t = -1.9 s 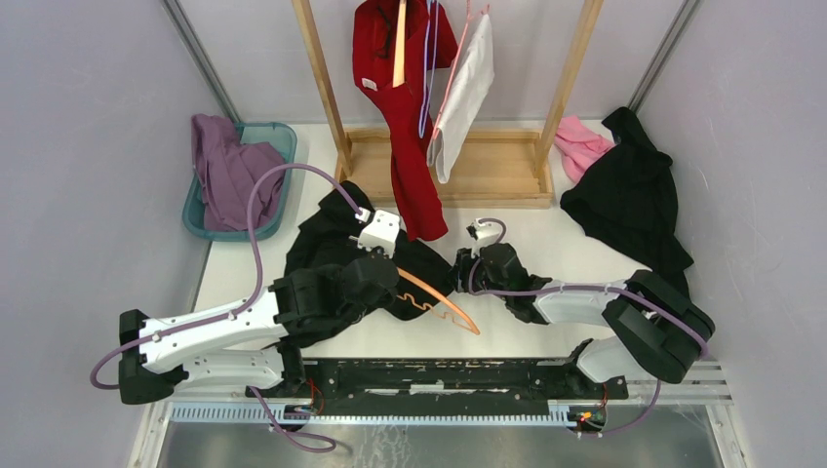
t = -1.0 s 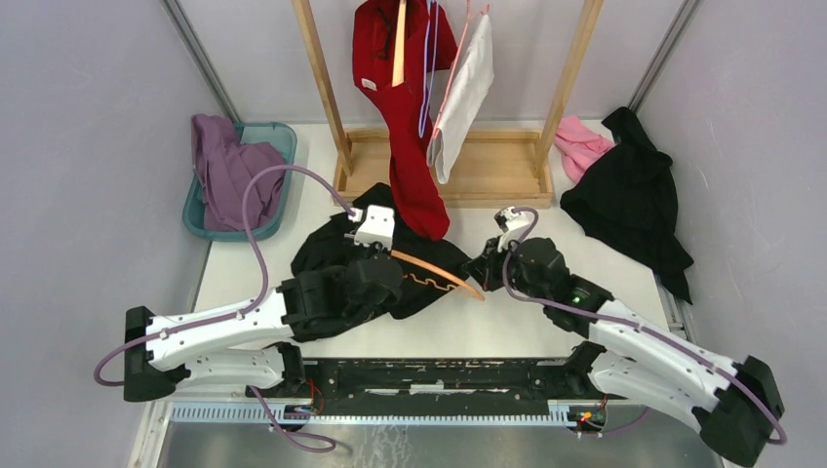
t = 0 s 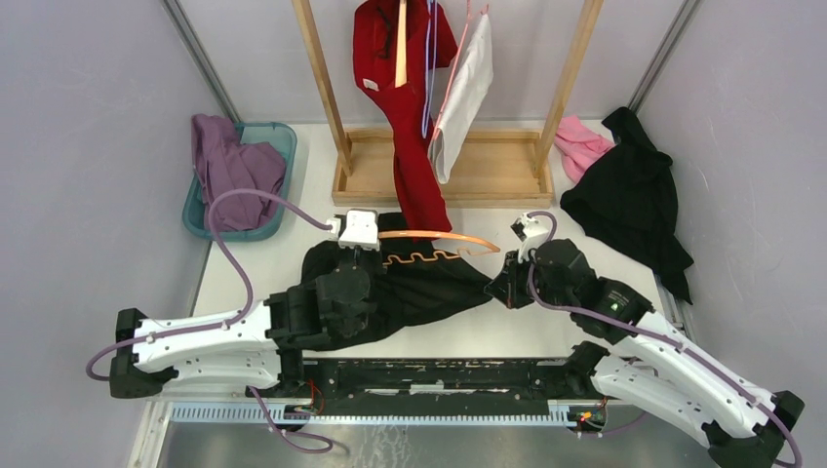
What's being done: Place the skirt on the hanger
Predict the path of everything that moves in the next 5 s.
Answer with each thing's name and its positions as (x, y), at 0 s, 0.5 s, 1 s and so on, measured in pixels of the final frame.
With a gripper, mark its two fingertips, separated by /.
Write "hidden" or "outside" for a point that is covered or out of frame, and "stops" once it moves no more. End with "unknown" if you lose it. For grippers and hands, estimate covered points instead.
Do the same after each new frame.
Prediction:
black skirt: (380, 284) (372, 286) (371, 287) (370, 287) (370, 286) (370, 286) (370, 285) (376, 283) (384, 272) (392, 265) (397, 262)
orange hanger: (385, 244) (376, 249) (385, 249) (385, 252) (384, 256) (388, 258) (389, 252) (397, 248) (416, 241) (430, 231) (435, 226)
robot's left gripper: (367, 221)/(371, 222) (358, 225)/(362, 226) (364, 227)/(367, 228) (363, 229)/(366, 230) (360, 229)/(363, 229) (367, 235)/(371, 235) (360, 227)/(364, 228) (366, 224)/(370, 225) (380, 216)/(383, 217) (389, 208)/(393, 209) (393, 200)/(396, 201)
robot's right gripper: (488, 287)/(488, 287) (484, 284)/(484, 284) (490, 266)/(490, 266) (492, 264)/(492, 264) (489, 262)/(489, 262) (491, 261)/(491, 261) (495, 261)/(495, 261) (503, 258)/(503, 258) (510, 244)/(510, 244) (517, 234)/(517, 234) (511, 223)/(511, 223)

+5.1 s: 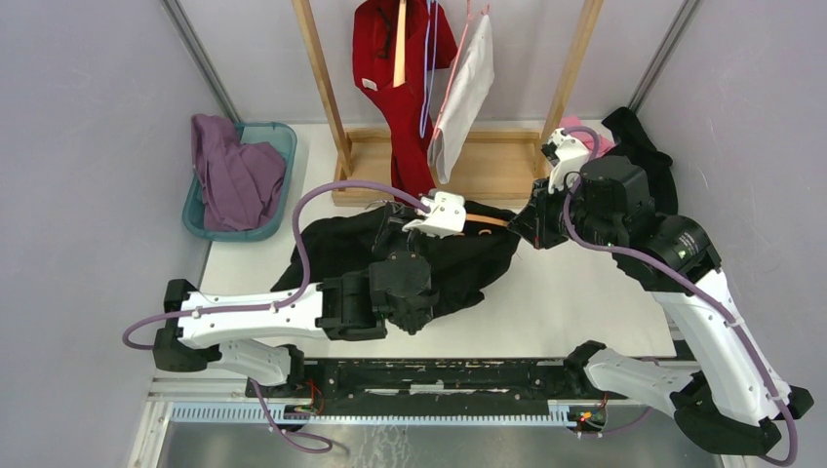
black skirt: (398, 261) (420, 257) (428, 246) (421, 253) (421, 269) (420, 285) (420, 301) (427, 298) (433, 297) (433, 307) (433, 318)
orange hanger: (435, 225) (438, 222) (435, 212) (428, 225) (429, 250) (430, 275) (430, 300) (434, 303) (437, 307) (445, 310) (452, 313)
robot's left gripper: (396, 202)/(399, 203) (412, 202)/(415, 203) (409, 188)/(412, 189) (411, 225)/(414, 226) (441, 283)/(443, 285) (439, 279)/(441, 280) (440, 280)/(442, 281) (447, 279)/(449, 280) (453, 287)/(454, 288) (470, 300)/(476, 305) (475, 306)/(502, 340)
robot's right gripper: (511, 223)/(511, 223) (505, 213)/(505, 213) (485, 193)/(485, 193) (480, 248)/(480, 248) (485, 311)/(485, 311) (475, 318)/(475, 318) (467, 321)/(467, 321) (459, 303)/(459, 303) (460, 274)/(460, 274) (472, 295)/(472, 295) (476, 297)/(476, 297)

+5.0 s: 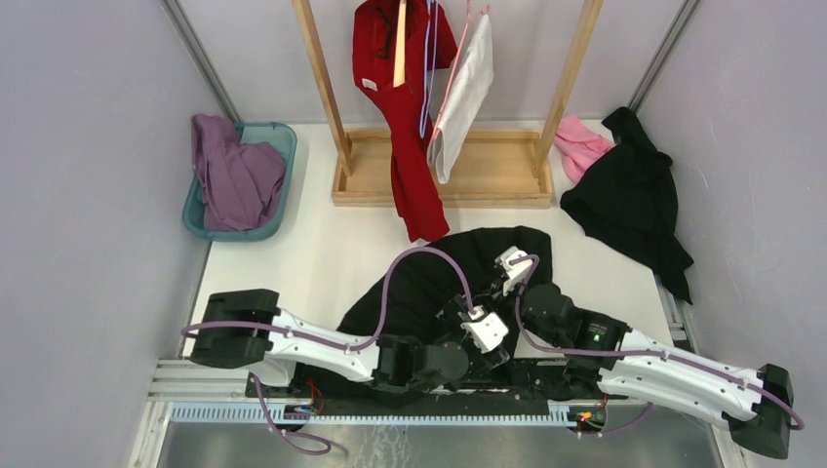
black skirt: (433, 318) (435, 323) (436, 326) (426, 326) (420, 327) (418, 327) (417, 327) (417, 327) (419, 325) (424, 317) (432, 304)
orange hanger: (452, 313) (449, 320) (445, 323) (429, 322) (421, 324) (418, 323) (418, 323) (419, 321) (422, 318) (428, 308) (442, 290)
robot's left gripper: (475, 306)/(502, 340) (450, 313)/(477, 347) (432, 312)/(463, 338) (409, 300)/(445, 320) (370, 305)/(406, 311) (357, 301)/(388, 302) (354, 301)/(384, 301) (353, 298)/(381, 298) (353, 298)/(380, 297) (353, 297)/(379, 296) (370, 306)/(395, 309)
robot's right gripper: (476, 297)/(476, 297) (473, 303)/(473, 303) (465, 313)/(465, 313) (447, 311)/(447, 311) (433, 306)/(436, 303) (410, 304)/(418, 295) (404, 302)/(413, 292) (397, 296)/(406, 287) (402, 289)/(402, 289) (413, 267)/(413, 267) (424, 256)/(424, 256)

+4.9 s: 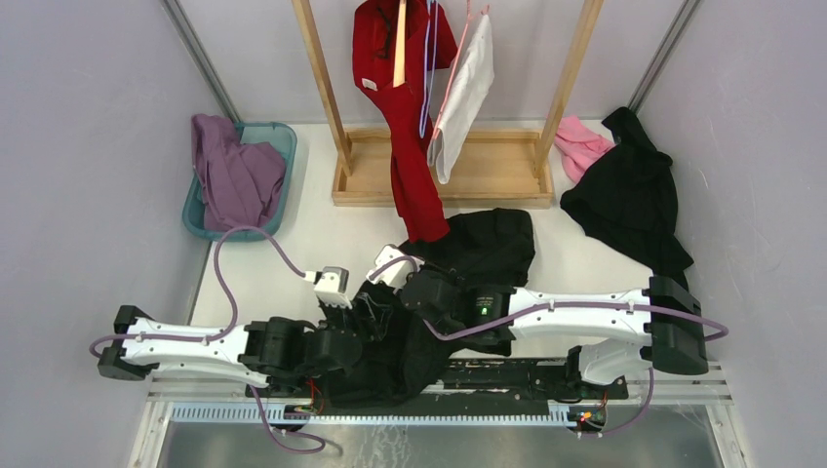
black skirt: (429, 306) (445, 292) (473, 276) (474, 286) (476, 297) (475, 306) (465, 294) (455, 311) (429, 297) (417, 286) (428, 328)
orange hanger: (437, 295) (466, 270) (494, 246) (490, 249) (486, 254) (487, 263) (481, 259) (482, 264) (460, 245) (448, 257) (448, 288)
robot's left gripper: (366, 303)/(391, 306) (372, 305)/(397, 310) (366, 283)/(392, 291) (401, 234)/(436, 261) (433, 217)/(472, 252) (450, 209)/(478, 231) (476, 220)/(477, 221) (477, 225)/(477, 225) (459, 215)/(459, 215) (449, 227)/(449, 227) (455, 253)/(455, 253)
robot's right gripper: (422, 260)/(422, 260) (444, 224)/(444, 224) (476, 190)/(476, 190) (481, 191)/(481, 191) (467, 206)/(467, 206) (475, 217)/(475, 217) (479, 218)/(479, 218) (479, 221)/(479, 221) (485, 226)/(496, 209) (484, 244)/(491, 221) (462, 274)/(465, 244)

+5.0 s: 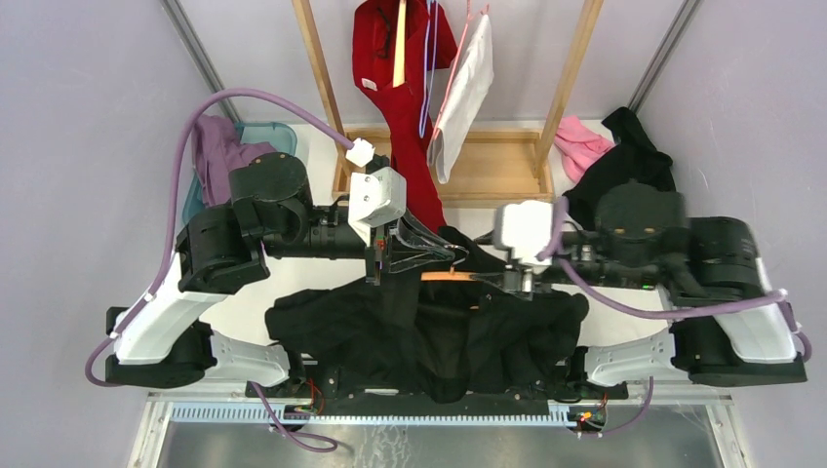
black skirt: (428, 328) (425, 327) (433, 320) (469, 289) (506, 272) (536, 274) (541, 254) (536, 218) (525, 172) (514, 123) (514, 108)
orange hanger: (448, 288) (448, 288) (453, 279) (471, 247) (494, 228) (522, 222) (535, 193) (539, 155) (541, 96) (535, 48) (532, 34)
robot's left gripper: (455, 252)/(455, 252) (453, 255)/(453, 255) (451, 253)/(451, 253) (413, 168)/(438, 196) (318, 138)/(353, 150) (321, 150)/(356, 161) (313, 158)/(347, 168) (332, 183)/(364, 193) (324, 189)/(356, 199) (338, 201)/(368, 212) (355, 214)/(384, 227)
robot's right gripper: (467, 272)/(470, 242) (447, 286)/(449, 261) (459, 278)/(460, 272) (469, 247)/(471, 242) (521, 220)/(524, 216) (542, 235)/(546, 231) (562, 204)/(566, 202) (565, 151)/(570, 149) (559, 112)/(564, 111) (550, 64)/(554, 63) (550, 19)/(554, 19)

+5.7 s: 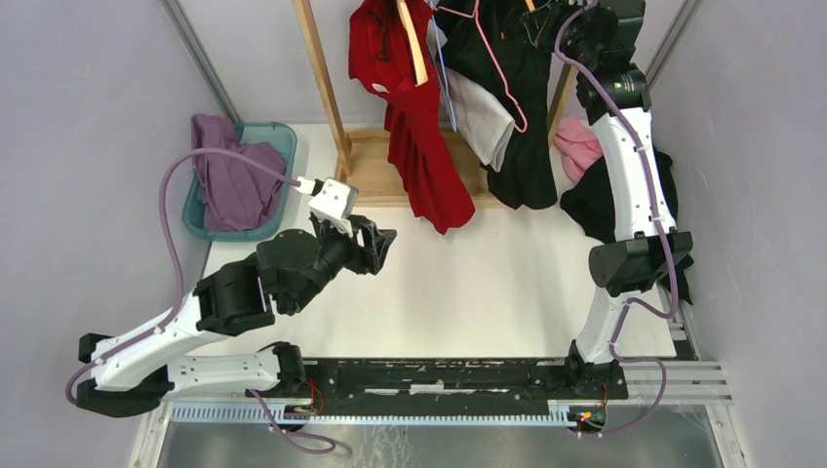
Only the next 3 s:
black skirt: (514, 84) (528, 90) stops
robot's left gripper: (367, 218)/(396, 231) (375, 219)/(403, 233) (370, 216)/(412, 233) (379, 205)/(422, 218) (329, 172)/(368, 170) (291, 215)/(328, 207) (282, 217)/(318, 204)
robot's right gripper: (530, 15)/(533, 15) outside (544, 22)/(584, 26) (587, 108)/(636, 108) (569, 174)/(614, 177) (555, 193)/(596, 198) (556, 196)/(596, 203)

